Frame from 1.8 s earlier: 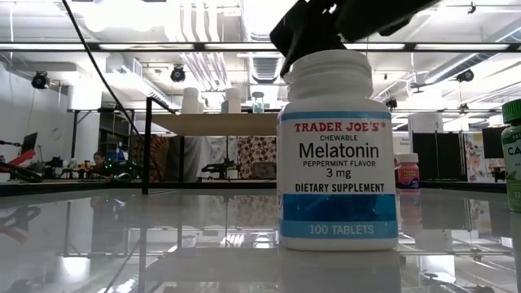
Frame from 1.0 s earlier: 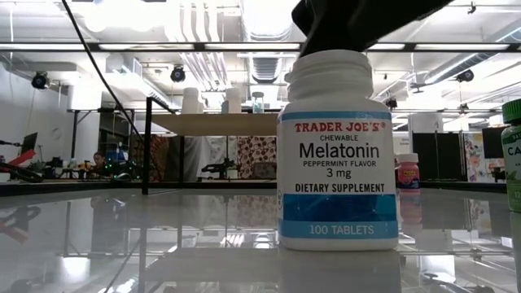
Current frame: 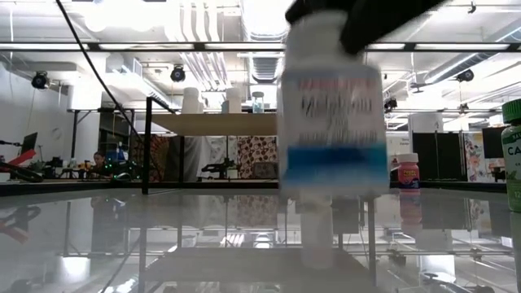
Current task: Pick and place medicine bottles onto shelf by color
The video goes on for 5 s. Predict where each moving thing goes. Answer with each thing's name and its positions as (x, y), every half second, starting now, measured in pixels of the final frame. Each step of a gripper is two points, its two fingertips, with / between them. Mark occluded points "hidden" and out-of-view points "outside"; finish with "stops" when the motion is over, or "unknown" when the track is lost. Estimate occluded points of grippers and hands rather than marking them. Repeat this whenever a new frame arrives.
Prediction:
white and blue melatonin bottle: (331, 106) (261, 42) (276, 79) (284, 102) (285, 103) (285, 104) (283, 104) stops
robot's right gripper: (328, 41)/(298, 64) (259, 26)/(263, 34) (284, 82)/(293, 84) (280, 99)/(291, 100) (278, 98)/(293, 100) (283, 72)/(292, 74) (296, 95)/(296, 95) (292, 97)/(292, 97) (280, 55)/(280, 55) (270, 27)/(270, 27) (276, 28)/(276, 28)

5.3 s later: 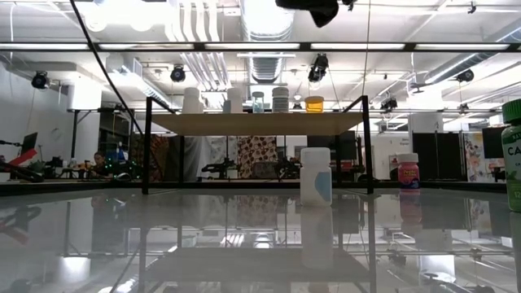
robot's left gripper: outside outside outside outside outside outside (177, 134)/(187, 127) (174, 167)/(181, 167) (169, 169)/(179, 168) (177, 142)/(186, 138) outside
robot's right gripper: (273, 6)/(273, 6) (284, 6)/(284, 6) (285, 25)/(285, 25) (285, 32)/(285, 32) (287, 36)/(287, 36) (290, 42)/(290, 42) (306, 51)/(306, 51) (308, 50)/(308, 50) (308, 50)/(308, 50) (307, 50)/(307, 50) (269, 60)/(266, 70)

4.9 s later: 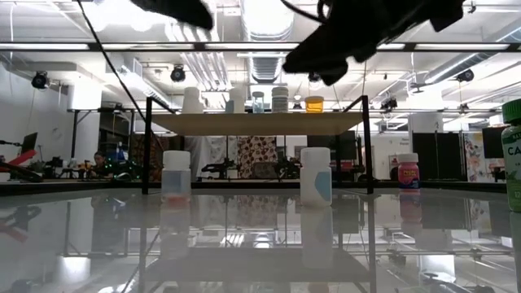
translucent bottle with pink pills: (176, 177) (175, 177) (174, 177) (173, 177) (216, 119) (277, 42) (303, 45) (311, 90) (319, 101) stops
robot's left gripper: (213, 28)/(213, 18) (200, 1)/outside outside outside outside outside outside outside stops
robot's right gripper: (283, 63)/(281, 69) (209, 88)/(219, 98) (170, 154)/(185, 156) (164, 163)/(174, 163) (206, 112)/(211, 117) (275, 13)/(277, 24) (298, 36)/(304, 42) (301, 95)/(308, 97) (312, 101)/(319, 103) (312, 99)/(321, 101) (311, 90)/(320, 93)

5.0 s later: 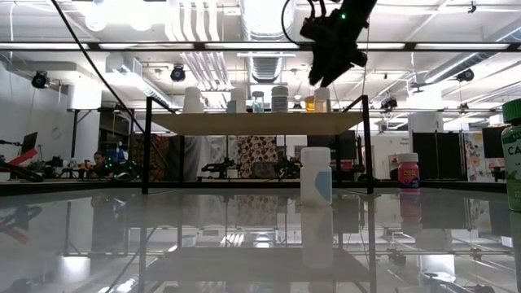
robot's right gripper: (311, 90)/(320, 93) (279, 69)/(282, 70) (275, 95)/(275, 95) (279, 97)/(279, 97) (275, 86)/(275, 86) (285, 96)/(285, 96) (289, 96)/(289, 96) (281, 100)/(281, 100) (277, 90)/(277, 90) (278, 95)/(278, 95) (287, 99)/(287, 99)

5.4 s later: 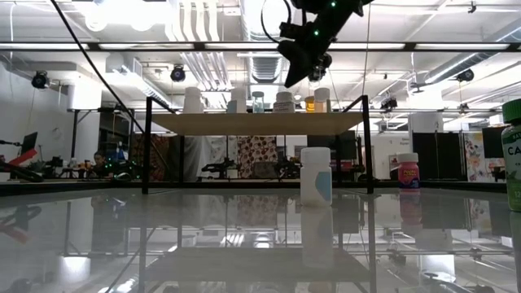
robot's right gripper: (286, 92)/(286, 92) (281, 97)/(281, 97) (276, 87)/(276, 87) (281, 98)/(281, 98) (284, 115)/(284, 115) (273, 106)/(273, 106) (271, 110)/(271, 110) (267, 93)/(267, 93) (289, 55)/(289, 55) (316, 80)/(316, 80) (327, 98)/(315, 108)

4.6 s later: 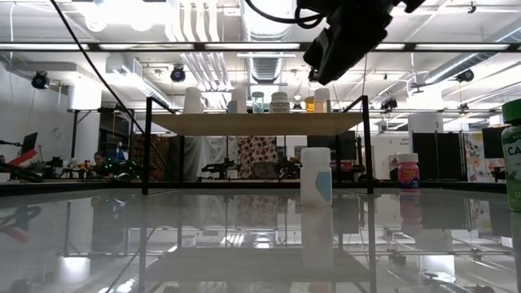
white bottle with light blue label: (316, 177) (316, 177) (316, 177) (316, 177) (316, 177) (315, 177) (292, 144) (273, 91) (278, 84) (287, 99) (291, 103)
robot's right gripper: (318, 81)/(318, 82) (322, 103)/(309, 114) (321, 136)/(308, 146) (314, 141)/(304, 147) (316, 151)/(306, 156) (305, 166)/(297, 168) (285, 137)/(283, 142) (257, 70)/(263, 73) (271, 89)/(278, 91) (279, 100)/(286, 101) (280, 103)/(288, 104)

